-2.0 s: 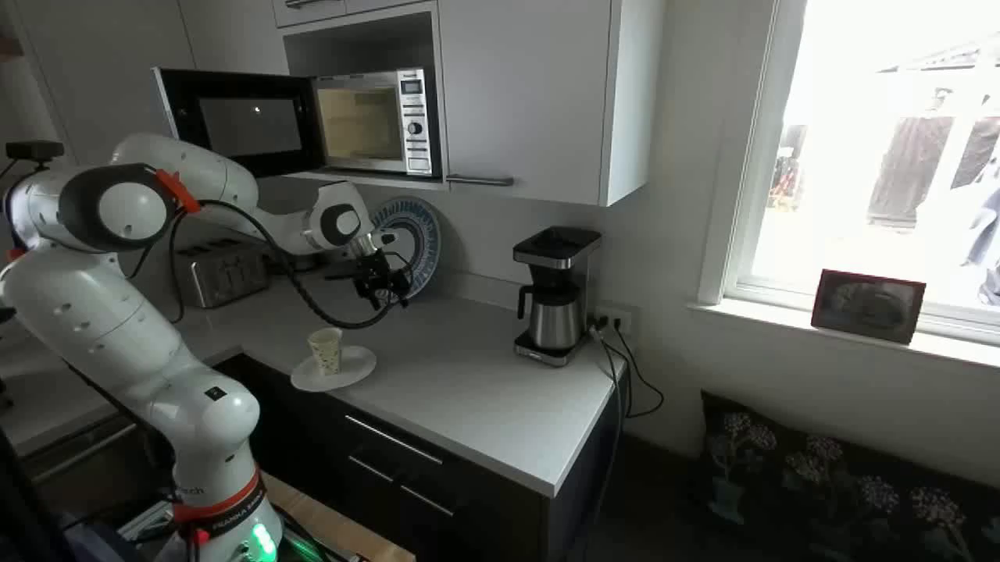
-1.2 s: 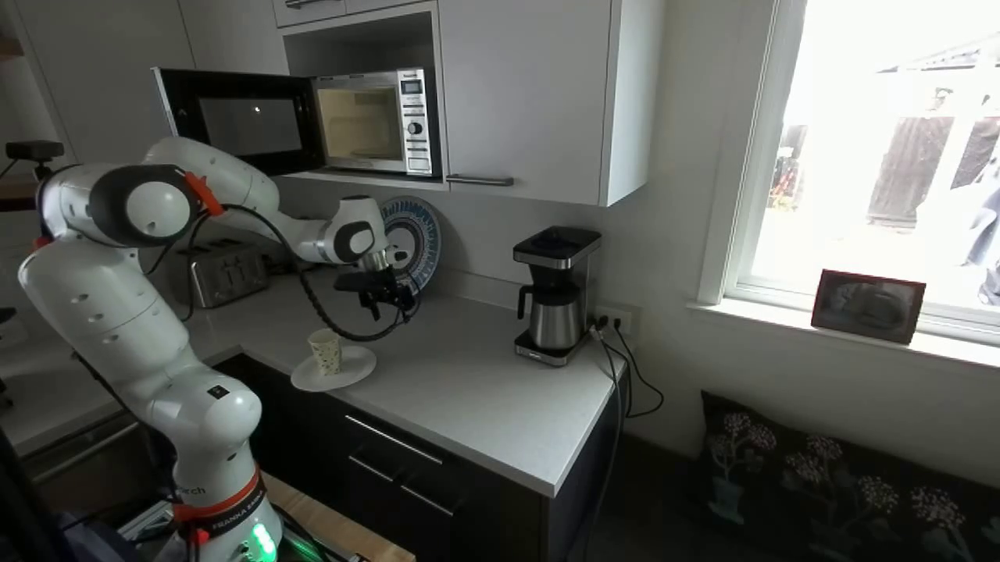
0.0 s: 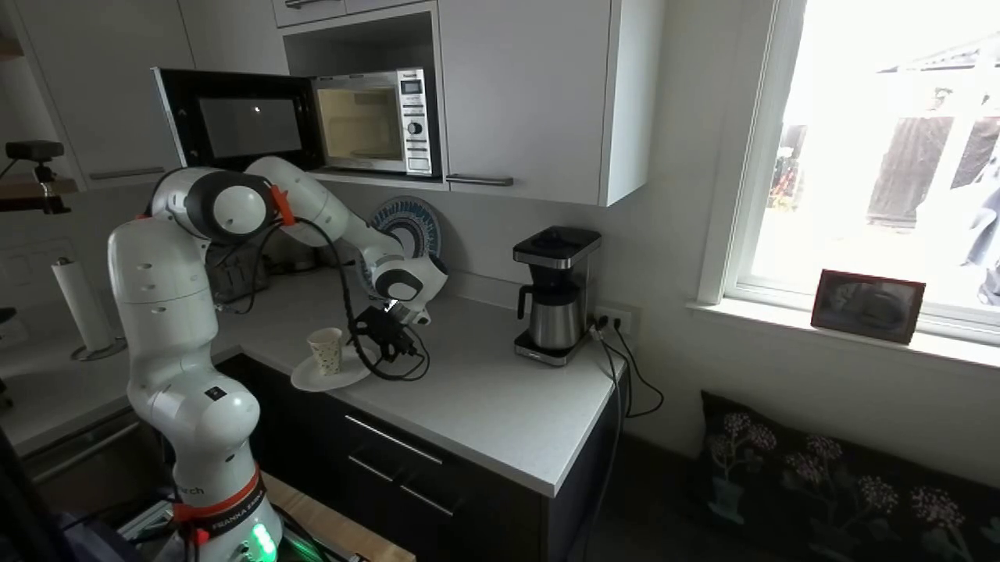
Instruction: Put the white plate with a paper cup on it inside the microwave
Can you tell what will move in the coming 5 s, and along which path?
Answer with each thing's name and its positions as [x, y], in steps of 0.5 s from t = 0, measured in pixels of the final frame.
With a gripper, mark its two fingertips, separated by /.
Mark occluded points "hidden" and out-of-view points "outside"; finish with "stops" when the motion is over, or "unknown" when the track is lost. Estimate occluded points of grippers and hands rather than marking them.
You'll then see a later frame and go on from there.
gripper: [375, 366]/[350, 347] [373, 369]/[348, 349] [369, 377]/[344, 356] [365, 383]/[344, 361] [364, 382]/[346, 358] [362, 381]/[347, 357] [357, 382]/[348, 366] [356, 382]/[351, 371] [356, 383]/[352, 375] stops

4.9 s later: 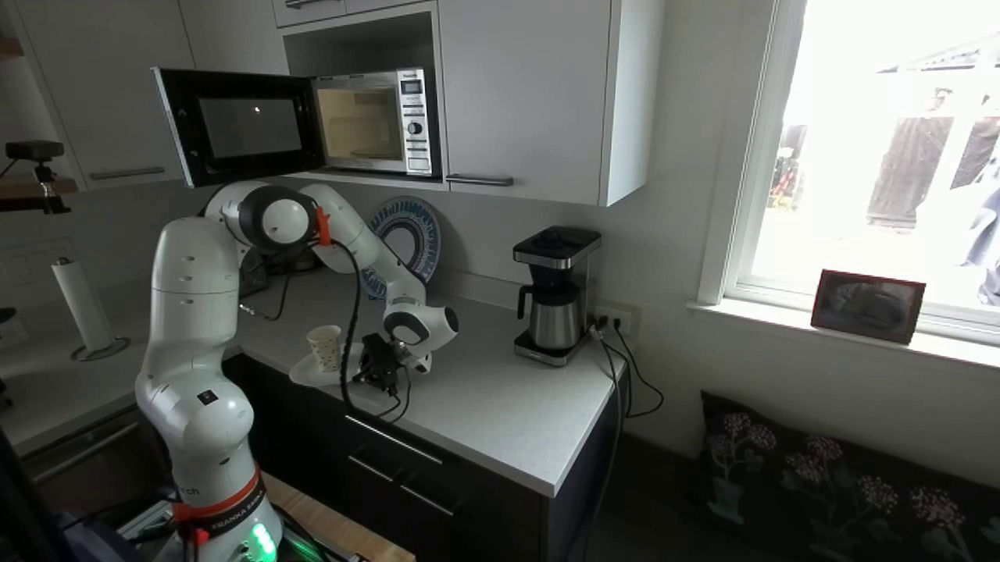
white plate: [331, 365] [336, 364] [340, 361] [345, 359] [350, 356] [350, 356] [350, 354] [352, 355] stops
patterned paper cup: [327, 347] [331, 345] [336, 342] [342, 339] stops
gripper: [355, 382]/[355, 381] [359, 380]/[359, 380] [366, 376]/[366, 376] [368, 368]/[368, 368] [368, 365]/[368, 364] [366, 361]/[366, 361] [367, 358]/[367, 357] [367, 358]/[367, 358] [370, 366]/[370, 365] stops

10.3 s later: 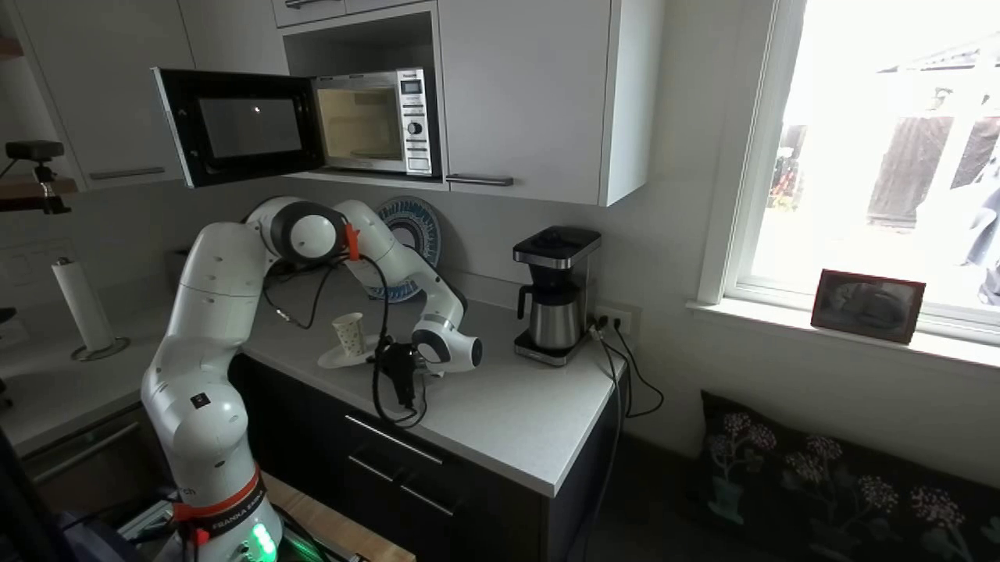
white plate: [356, 354] [357, 353] [357, 351] [359, 348] [359, 339] [357, 330] [357, 324] [359, 319] [361, 314] [365, 301] [365, 282]
patterned paper cup: [350, 333] [351, 331] [351, 330] [352, 328] [354, 318] [353, 310] [352, 305] [353, 300] [355, 296] [358, 281] [359, 263]
gripper: [368, 362]/[368, 362] [369, 359]/[369, 359] [369, 357]/[369, 357] [369, 355]/[369, 354] [371, 349]/[370, 349] [370, 344]/[370, 344] [369, 337]/[369, 337] [373, 328]/[373, 328] [373, 328]/[373, 328] [377, 322]/[377, 322] [381, 296]/[381, 295]

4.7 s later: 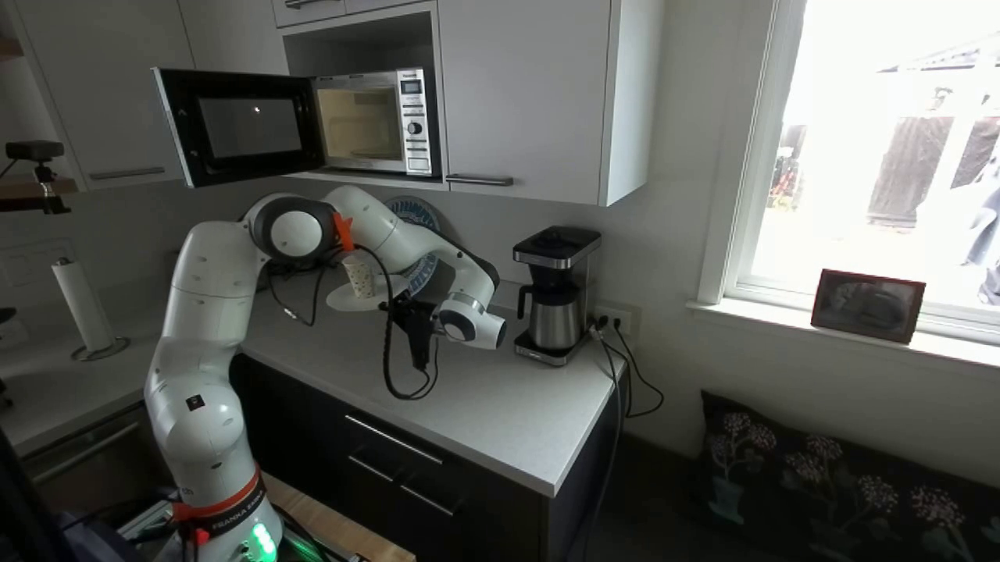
white plate: [367, 293] [362, 273] [354, 258] [348, 245] [348, 238] [345, 223] [343, 210] [341, 202] [341, 200] [339, 191] [338, 180]
patterned paper cup: [359, 273] [358, 255] [349, 240] [342, 226] [342, 219] hidden hidden hidden hidden hidden hidden
gripper: [380, 309]/[380, 309] [379, 288]/[379, 288] [372, 272]/[372, 271] [368, 260]/[368, 260] [369, 256]/[369, 256] [365, 235]/[365, 234] [359, 225]/[359, 225] [358, 217]/[358, 217] [358, 216]/[358, 216] [358, 198]/[358, 198] [358, 183]/[358, 183]

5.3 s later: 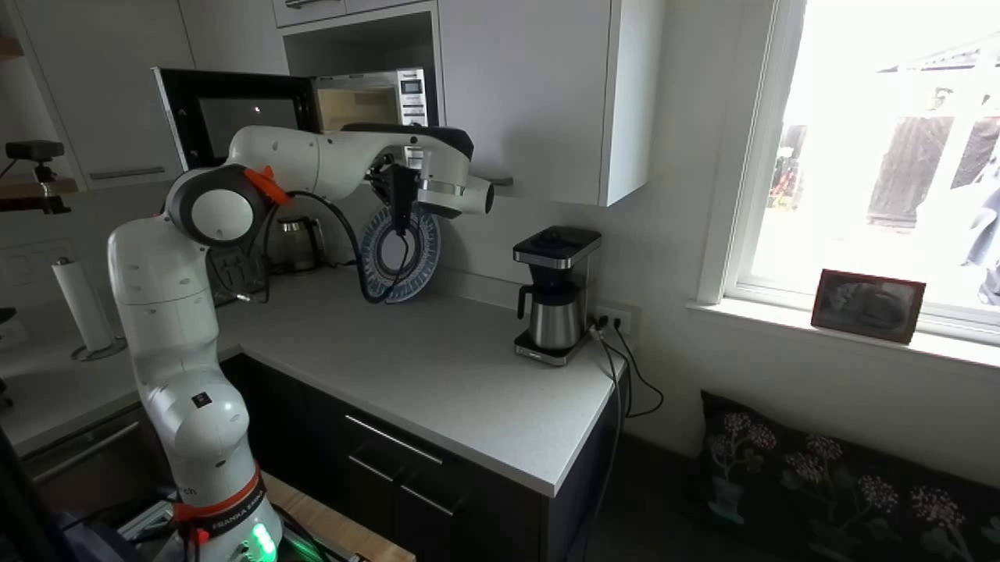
white plate: [337, 173] [336, 170] [336, 170] [333, 162] [331, 154] [328, 147] [330, 147] [329, 144] [326, 137] [318, 130] [312, 125]
gripper: [360, 178]/[360, 178] [362, 174]/[362, 173] [362, 173]/[362, 173] [357, 161]/[357, 161] [358, 151]/[358, 151] [355, 147]/[355, 146] [356, 147]/[356, 147] [357, 147]/[356, 147] [358, 137]/[358, 137] [356, 132]/[356, 131] [353, 130]/[353, 130]

